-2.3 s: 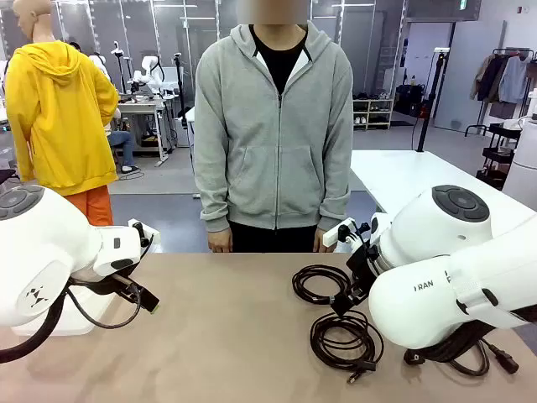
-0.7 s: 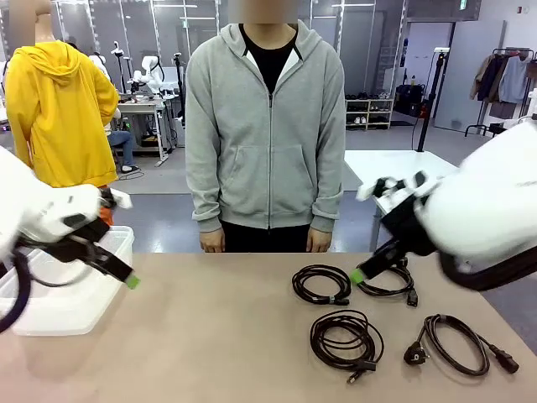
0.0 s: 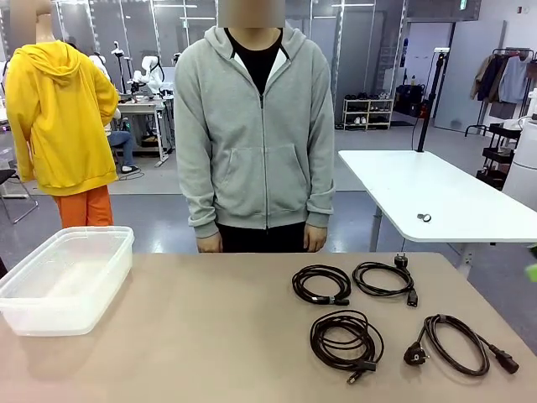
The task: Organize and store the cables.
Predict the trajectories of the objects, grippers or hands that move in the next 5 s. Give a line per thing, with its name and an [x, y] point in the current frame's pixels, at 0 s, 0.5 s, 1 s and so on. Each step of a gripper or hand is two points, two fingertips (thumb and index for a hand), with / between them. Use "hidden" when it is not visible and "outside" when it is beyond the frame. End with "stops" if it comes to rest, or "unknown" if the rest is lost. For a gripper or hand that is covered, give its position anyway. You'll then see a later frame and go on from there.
coiled black power cord: [386, 280] [386, 280] [386, 280] [382, 272] [378, 265] [341, 224] [323, 193] [345, 179] [371, 169] [394, 162] [392, 169]
hand on the left: [221, 251]/[216, 259] [216, 255]/[211, 264] [220, 252]/[215, 259] [240, 249]/[235, 256] [260, 247]/[256, 252] [303, 220]/[300, 228] [338, 190]/[337, 200] [363, 184]/[364, 192] [398, 202]/[401, 205] [424, 221]/[428, 221] [410, 172]/[413, 178]
hand on the right: [305, 247]/[310, 251] [309, 237]/[312, 245] [385, 223]/[399, 230] [388, 239]/[402, 245] [392, 255]/[405, 260] [349, 209]/[359, 216] [325, 174]/[333, 182] [342, 160]/[349, 165] [371, 150]/[373, 157] [397, 142]/[393, 150] [397, 149]/[391, 156]
robot's right gripper: [524, 253]/[521, 272] outside outside outside outside outside outside outside outside outside outside

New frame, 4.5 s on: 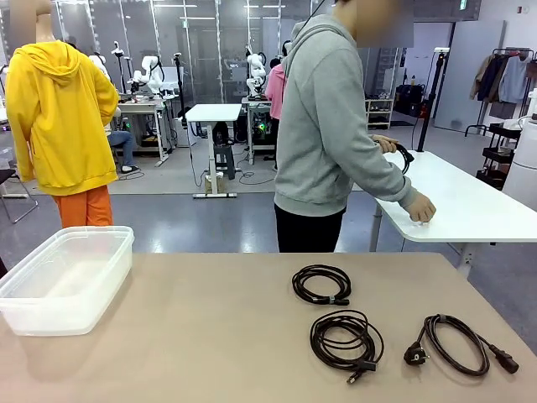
coiled black power cord: [394, 162] [392, 169] [385, 175] [353, 175] [337, 179] [322, 183] [319, 181] [335, 170] [347, 170] [346, 169] [335, 173]
hand on the left: [424, 221]/[428, 221] [410, 172]/[413, 178] [384, 152]/[388, 160] [353, 153]/[347, 165] [341, 157]/[337, 168] [329, 162]/[326, 170] [328, 163]/[325, 169] [343, 158]/[339, 164] [341, 155]/[345, 162] [338, 159]/[340, 165] [326, 161]/[329, 169]
hand on the right: [397, 142]/[393, 150] [397, 149]/[391, 156] [383, 151]/[378, 160] [357, 154]/[351, 163] [344, 157]/[339, 165] [330, 159]/[328, 167] [326, 157]/[323, 164] [335, 147]/[331, 154] [340, 150]/[340, 155] [339, 150]/[342, 155] [332, 153]/[334, 160]
robot's right gripper: outside outside outside outside [514, 243]/[509, 260] [513, 249]/[508, 267] [494, 261]/[494, 284] [463, 291]/[465, 317] [448, 300]/[457, 330] [441, 302]/[450, 330] [441, 304]/[449, 329]

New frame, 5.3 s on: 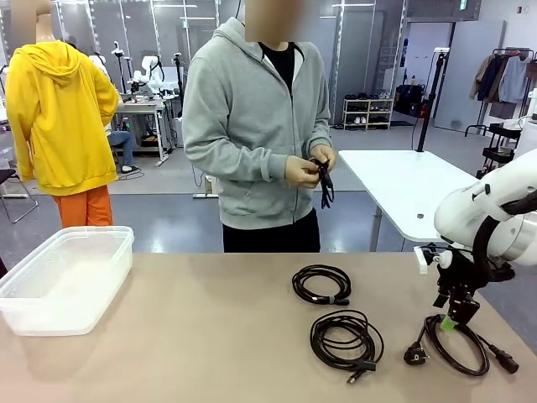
black power cord with round plug: [459, 346] [459, 346] [458, 340] [462, 327] [462, 323] [441, 312] [390, 283] [306, 280] [239, 303] [225, 320] [231, 335]
coiled black power cord: [324, 181] [313, 183] [321, 177] [331, 174] [337, 171] [341, 169] [345, 167] [347, 167] [340, 169] hidden hidden
hand on the left: [316, 167]/[318, 176] [303, 155]/[307, 165] [321, 154]/[322, 162] [337, 148]/[338, 155] [349, 145]/[348, 153] [354, 143]/[354, 151] [353, 141]/[355, 149] [356, 146]/[358, 153] [346, 163]/[345, 171] [342, 150]/[345, 157] [346, 143]/[351, 152]
hand on the right: [322, 160]/[326, 168] [312, 161]/[318, 171] [324, 155]/[328, 165] [338, 148]/[339, 162] [349, 143]/[349, 157] [356, 140]/[355, 154] [359, 139]/[358, 153] [362, 143]/[360, 155] [355, 154]/[351, 165] outside outside
robot's right gripper: [440, 317]/[442, 321] [442, 320]/[443, 322] [441, 310]/[443, 314] [452, 285]/[454, 289] [453, 286]/[455, 291] [442, 269]/[444, 273] [381, 241]/[383, 245] [294, 246]/[293, 250] [235, 270]/[234, 273] [229, 287]/[227, 291] [238, 285]/[230, 307]

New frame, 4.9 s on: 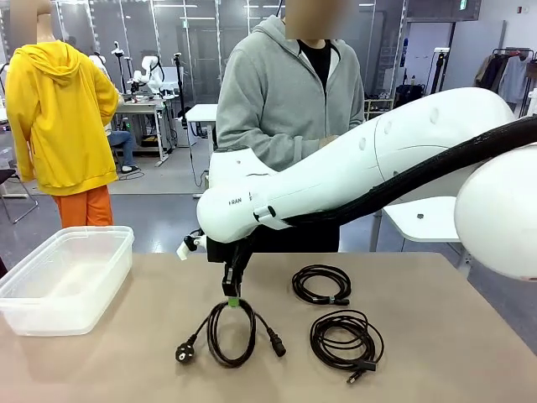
coiled black power cord: hidden hidden hidden hidden [335, 198] [353, 224] [400, 280] [426, 317] stops
hand on the left: [345, 140]/[350, 149] [349, 154]/[352, 162] [347, 168]/[350, 176] [332, 182]/[335, 191] [317, 181]/[321, 193] [309, 209]/[309, 220] [268, 223]/[265, 231] [249, 227]/[245, 233] [240, 249]/[235, 254] [255, 258]/[249, 266] [268, 255]/[263, 263]
hand on the right: outside outside outside [349, 193]/[341, 202] [339, 203]/[339, 215] [370, 222]/[362, 228] [410, 268]/[398, 273] [426, 294]/[418, 298] [405, 242]/[412, 251] [347, 221]/[348, 228] [347, 230]/[348, 236]
robot's left gripper: outside outside outside outside outside outside outside outside outside [2, 271]/[9, 244] [130, 278]/[135, 246]
robot's right gripper: [237, 291]/[232, 306] [236, 280]/[229, 299] [243, 264]/[233, 289] [285, 234]/[276, 256] [374, 214]/[359, 230] [470, 232]/[448, 242] [513, 246]/[486, 249] stops

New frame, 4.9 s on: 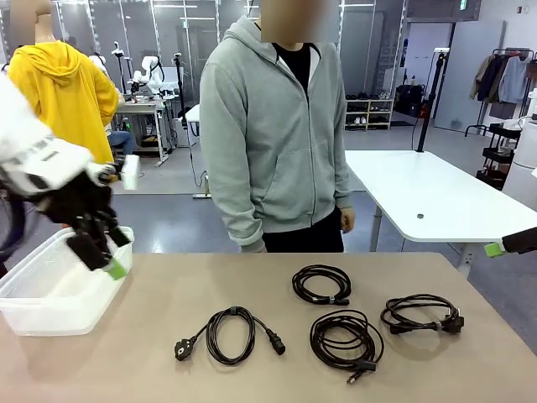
black power cord with round plug: [230, 337] [230, 337] [230, 337] [230, 337] [230, 337] [230, 337] [230, 337] [230, 337] [231, 337] [235, 336] [237, 328]
thin black coiled cable: [347, 344] [347, 344] [347, 344] [347, 344] [347, 344] [346, 342] [348, 327] [356, 289] [377, 223] [379, 179] [374, 177]
hand on the left: [268, 256]/[263, 264] [269, 250]/[264, 256] [291, 245]/[285, 249] [327, 241]/[325, 248] [349, 256]/[357, 266] [323, 311]/[334, 326] [354, 305]/[357, 312] [369, 259]/[362, 270] [376, 194]/[365, 204] [374, 160]/[372, 171] [371, 162]/[372, 175]
hand on the right: [344, 226]/[345, 233] [357, 244]/[358, 251] [362, 242]/[363, 247] [363, 231]/[360, 236] [355, 221]/[352, 228] [342, 219]/[340, 225] [343, 219]/[341, 226] [358, 225]/[355, 231] [381, 199]/[379, 210] [407, 166]/[387, 184] [389, 167]/[382, 182]
robot's left gripper: [116, 275]/[122, 244] [140, 282]/[143, 250] [139, 294]/[142, 260] [199, 310]/[197, 276] [225, 303]/[223, 272] [232, 308]/[233, 279] [229, 316]/[229, 288] [238, 317]/[239, 307] [238, 312]/[238, 312] [239, 315]/[239, 310] [234, 284]/[234, 280]

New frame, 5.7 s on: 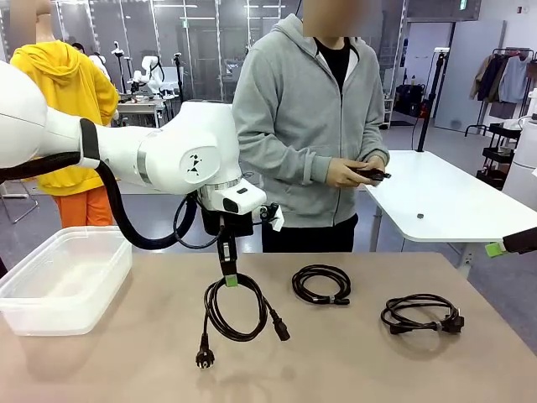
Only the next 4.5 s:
black power cord with round plug: [239, 317] [190, 263] [121, 219] [93, 226] [75, 245] [65, 263] [67, 280] [71, 294] stops
thin black coiled cable: [368, 175] [360, 179] [354, 180] [357, 178] [361, 176] [362, 171] [360, 162] [359, 163] [353, 162] [348, 163]
hand on the left: [366, 165]/[372, 181] [360, 175]/[367, 188] [349, 178]/[357, 189] [351, 177]/[358, 187] [357, 176]/[361, 183] [361, 172]/[365, 178] [365, 162]/[368, 171] [366, 160]/[368, 168] [367, 154]/[366, 162] [362, 152]/[359, 161]
hand on the right: [364, 168]/[374, 178] [362, 172]/[371, 184] [356, 174]/[365, 186] [360, 173]/[368, 184] [367, 171]/[373, 181] [370, 166]/[373, 177] [369, 158]/[366, 170] [383, 155]/[368, 170] [370, 154]/[364, 166] [359, 147]/[362, 159]
robot's left gripper: [233, 283]/[233, 279] [180, 232]/[180, 228] [100, 188]/[98, 185] [58, 197]/[55, 195] [47, 222]/[43, 220] [44, 248]/[41, 246] [56, 267]/[39, 259] [51, 262]/[25, 251] [70, 253]/[47, 241] [54, 259]/[28, 249]

